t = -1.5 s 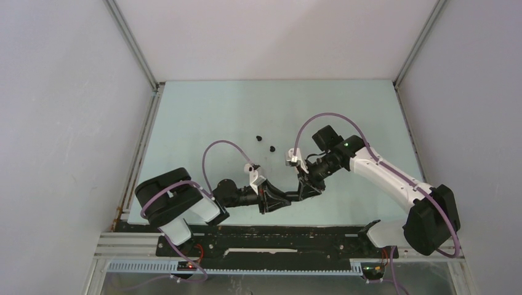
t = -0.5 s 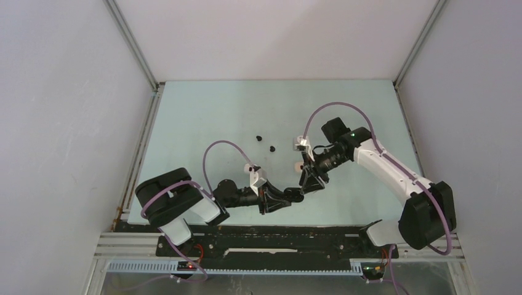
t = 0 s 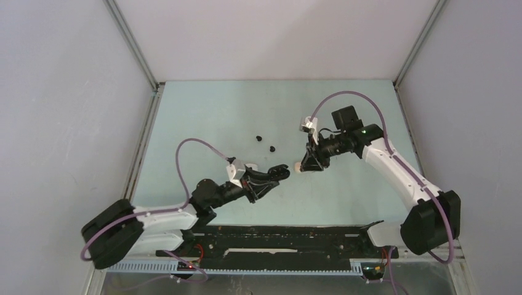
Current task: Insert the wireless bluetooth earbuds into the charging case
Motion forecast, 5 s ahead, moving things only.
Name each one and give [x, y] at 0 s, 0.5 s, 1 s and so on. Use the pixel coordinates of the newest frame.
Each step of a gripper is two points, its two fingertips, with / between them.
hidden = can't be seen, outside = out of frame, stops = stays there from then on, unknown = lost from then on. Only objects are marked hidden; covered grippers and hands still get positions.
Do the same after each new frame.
black charging case: [279, 172] [272, 172] [264, 171] [257, 171] [257, 171] [258, 171] [259, 172] [255, 168] [248, 162] stops
robot's left gripper: [277, 177]/[278, 181] [258, 179]/[261, 182] [255, 176]/[258, 178] [256, 176]/[258, 179] [256, 176]/[258, 179] [256, 177]/[259, 180] [257, 178]/[259, 181] [255, 176]/[258, 179] [245, 165]/[248, 168] stops
robot's right gripper: [300, 169]/[301, 164] [277, 134]/[279, 133] [274, 142]/[277, 141] [272, 149]/[275, 148] [270, 152]/[272, 151] [269, 152]/[273, 151] [269, 146]/[272, 145] [264, 131]/[266, 129] [261, 135]/[263, 134] [261, 136]/[263, 135] [255, 139]/[258, 138]

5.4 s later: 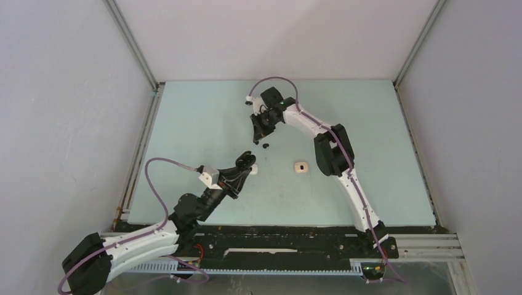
black charging case: [245, 160] [256, 172] [265, 183] [266, 185] [270, 192] [271, 192] [271, 192] [267, 186] [259, 171] [256, 168] [255, 167]
black earbud: [256, 142] [280, 143] [286, 149] [274, 174] [268, 190] hidden hidden hidden [262, 171] [258, 168] [258, 167]
robot's left gripper: [245, 166]/[249, 168] [259, 180]/[261, 183] [260, 181]/[262, 185] [265, 192]/[267, 196] [268, 195]/[269, 199] [268, 195]/[269, 199] [268, 196]/[269, 200] [268, 195]/[270, 199] [257, 175]/[259, 179] stops
robot's right gripper: [255, 141]/[256, 140] [289, 126]/[289, 126] [289, 145]/[289, 145] [275, 178]/[275, 178] [269, 194]/[269, 193] [265, 194]/[264, 193] [264, 196]/[263, 194] [270, 177]/[268, 172] [293, 136]/[294, 136] [281, 144]/[283, 143] [276, 153]/[278, 152]

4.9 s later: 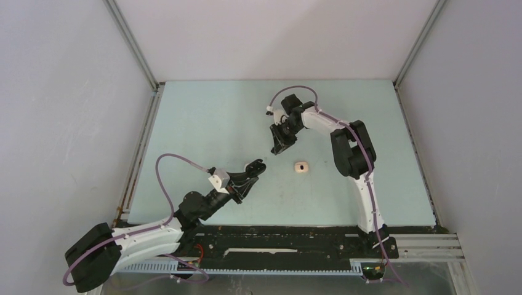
black charging case: [255, 167] [255, 168] [256, 168] [256, 168] [251, 164] [240, 155] [238, 154] stops
black earbud: [258, 167] [258, 168] [258, 168] [258, 168] [253, 164] [243, 155] [241, 154] stops
robot's left gripper: [254, 173]/[257, 176] [254, 173]/[257, 176] [255, 174]/[257, 177] [255, 174]/[257, 177] [250, 169]/[253, 172] [238, 161]/[242, 163] stops
robot's right gripper: [276, 153]/[278, 152] [272, 150]/[275, 149] [274, 151]/[275, 151] [282, 161]/[282, 161] [285, 158]/[286, 153] [279, 159]/[277, 154] [277, 156]/[276, 153] [274, 152]/[273, 149] stops

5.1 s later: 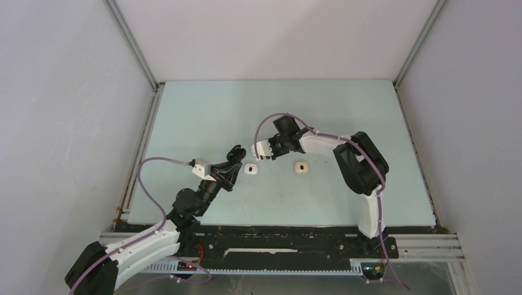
black charging case: [237, 153] [236, 153] [237, 154] [252, 166] [272, 187] [278, 192] stops
black earbud: [239, 153] [238, 153] [240, 154] [253, 167] [273, 189] [278, 194] stops
black earbud: hidden hidden [274, 157] [282, 180] [291, 193] [284, 195] stops
robot's left gripper: [237, 160]/[240, 162] [236, 160]/[239, 161] [237, 161]/[240, 162] [249, 171]/[252, 173] [270, 191]/[272, 195] [275, 197]/[276, 200] stops
robot's right gripper: [272, 151]/[271, 147] [270, 148]/[269, 145] [278, 157]/[278, 156] [286, 177]/[285, 176] [294, 192]/[294, 192] [290, 196]/[290, 196] [285, 195]/[285, 194] stops

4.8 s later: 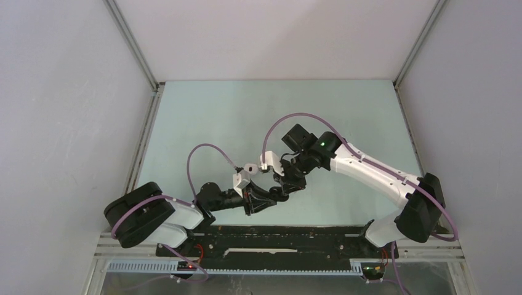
black charging case: [279, 194] [279, 194] [279, 193] [279, 193] [279, 194] [279, 194] [279, 193] [279, 193] [280, 194] [280, 192] [291, 177]
robot's left gripper: [276, 198]/[277, 201] [276, 197]/[277, 201] [277, 197]/[277, 200] [277, 197]/[277, 200] [277, 197]/[277, 201] [277, 197]/[278, 201] [277, 197]/[278, 201] [277, 197]/[278, 201] [277, 198]/[278, 201] [277, 196]/[278, 199] [289, 179]/[291, 180]
robot's right gripper: [283, 193]/[283, 193] [284, 193]/[284, 193] [286, 194]/[286, 193] [285, 193]/[285, 192] [284, 194]/[284, 193] [284, 196]/[283, 193] [287, 194]/[286, 190] [296, 195]/[294, 181] [288, 204]/[286, 190] [299, 190]/[299, 174] [313, 170]/[326, 151]

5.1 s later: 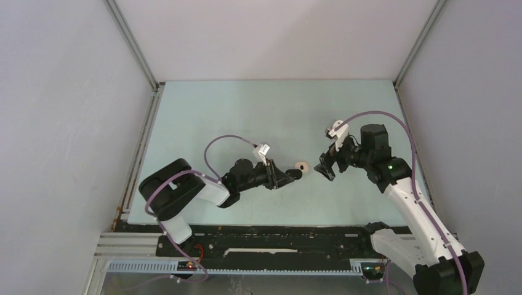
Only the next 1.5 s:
robot's left gripper: [291, 179]/[293, 179] [290, 183]/[293, 182] [268, 181]/[281, 181] [230, 144]/[253, 144]
robot's right gripper: [315, 167]/[329, 148] [318, 163]/[334, 144] [319, 162]/[334, 144] [325, 149]/[346, 136]

